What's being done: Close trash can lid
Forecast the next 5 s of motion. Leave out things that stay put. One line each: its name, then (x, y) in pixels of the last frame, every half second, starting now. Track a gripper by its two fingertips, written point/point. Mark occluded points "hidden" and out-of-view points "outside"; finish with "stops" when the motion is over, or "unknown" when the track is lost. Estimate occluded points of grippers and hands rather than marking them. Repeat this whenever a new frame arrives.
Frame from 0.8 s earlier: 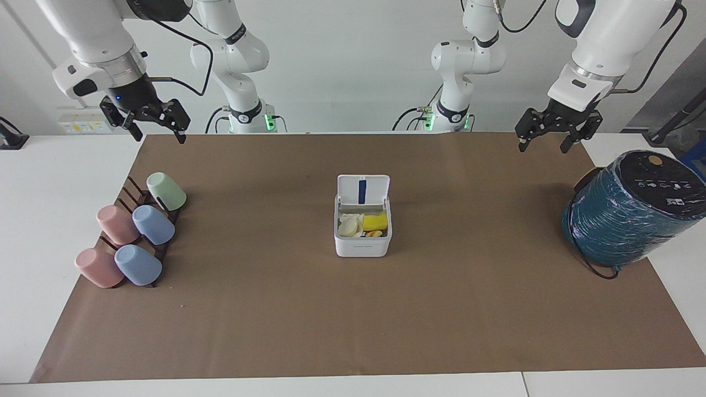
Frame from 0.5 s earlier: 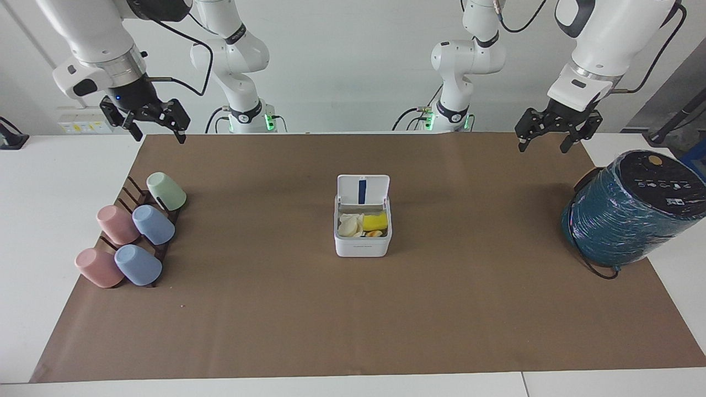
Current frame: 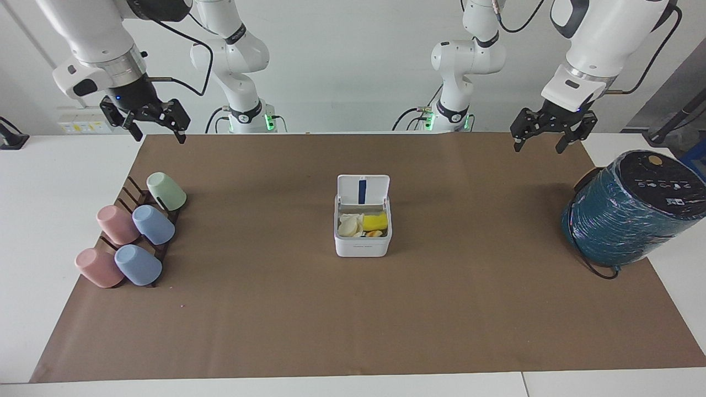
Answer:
white trash can lid: (363, 191) (363, 191) (363, 191) (363, 191) (363, 191) (363, 197) (363, 209) (362, 215) stops
robot's left gripper: (519, 148)/(558, 149) (468, 149)/(505, 153) (427, 147)/(431, 147) (392, 150)/(393, 150) (365, 173)/(365, 173) (365, 196)/(366, 196) (370, 218)/(370, 218) (364, 233)/(364, 233) (367, 226)/(367, 226) (412, 201)/(413, 201) (457, 188)/(476, 189)

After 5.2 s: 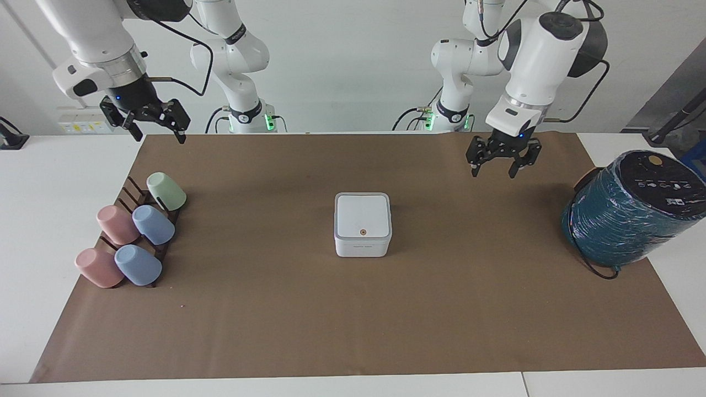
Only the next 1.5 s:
robot's left gripper: (476, 175)/(509, 176) (518, 155)/(559, 156) (547, 149)/(588, 151) (541, 148)/(581, 149)

